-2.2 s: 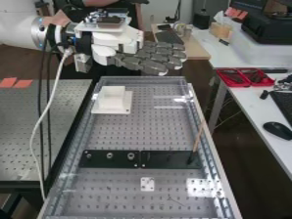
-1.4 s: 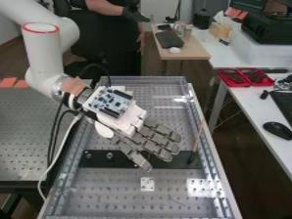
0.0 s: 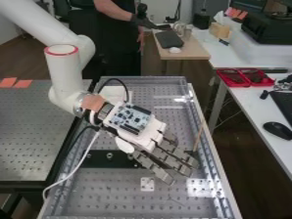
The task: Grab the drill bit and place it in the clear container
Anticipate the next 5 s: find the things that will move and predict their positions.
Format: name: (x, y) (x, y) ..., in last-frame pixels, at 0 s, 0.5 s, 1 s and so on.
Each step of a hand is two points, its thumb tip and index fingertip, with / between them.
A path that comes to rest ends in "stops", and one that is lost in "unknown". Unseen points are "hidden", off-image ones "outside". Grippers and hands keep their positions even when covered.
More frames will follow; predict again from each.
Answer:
white and grey robot hand: (167, 147)/(175, 146) (168, 148)/(175, 147) (168, 148)/(175, 148) (169, 148)/(175, 149) (169, 149)/(174, 150) (169, 149)/(174, 150) (169, 148)/(174, 149) (170, 146)/(175, 148) (170, 145)/(175, 146) (168, 129)/(174, 130) (162, 81)/(168, 82)
human hand in black glove on the left: (149, 21)/(158, 28) (150, 23)/(158, 28) (150, 24)/(158, 29) (151, 25)/(158, 30) (152, 25)/(159, 30) (153, 26)/(159, 30) (153, 26)/(159, 29) (154, 24)/(160, 27) (154, 22)/(161, 24) (153, 10)/(160, 11) outside

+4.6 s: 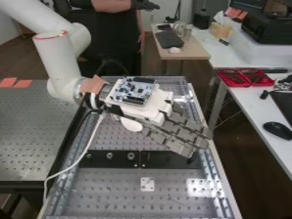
thin dark drill bit: hidden (164, 79) hidden hidden hidden hidden hidden hidden hidden hidden (171, 101)
white and grey robot hand: (168, 124)/(173, 125) (161, 71)/(166, 71) (162, 55)/(167, 55) (164, 44)/(169, 43) (167, 55)/(172, 55) (172, 86)/(177, 85) (172, 93)/(177, 92) (168, 93)/(185, 90) (167, 93)/(191, 88) (163, 71)/(189, 66) (159, 50)/(188, 44)
human hand in black glove on the left: (153, 6)/(160, 7) outside outside outside (152, 6)/(158, 6) (152, 17)/(159, 18) (152, 18)/(159, 20) (151, 17)/(159, 20) (151, 16)/(159, 19) outside outside

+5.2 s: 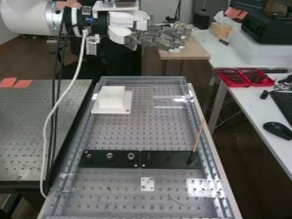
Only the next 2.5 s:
white and grey robot hand: (137, 47)/(186, 33) (129, 31)/(182, 7) (127, 29)/(181, 5) stops

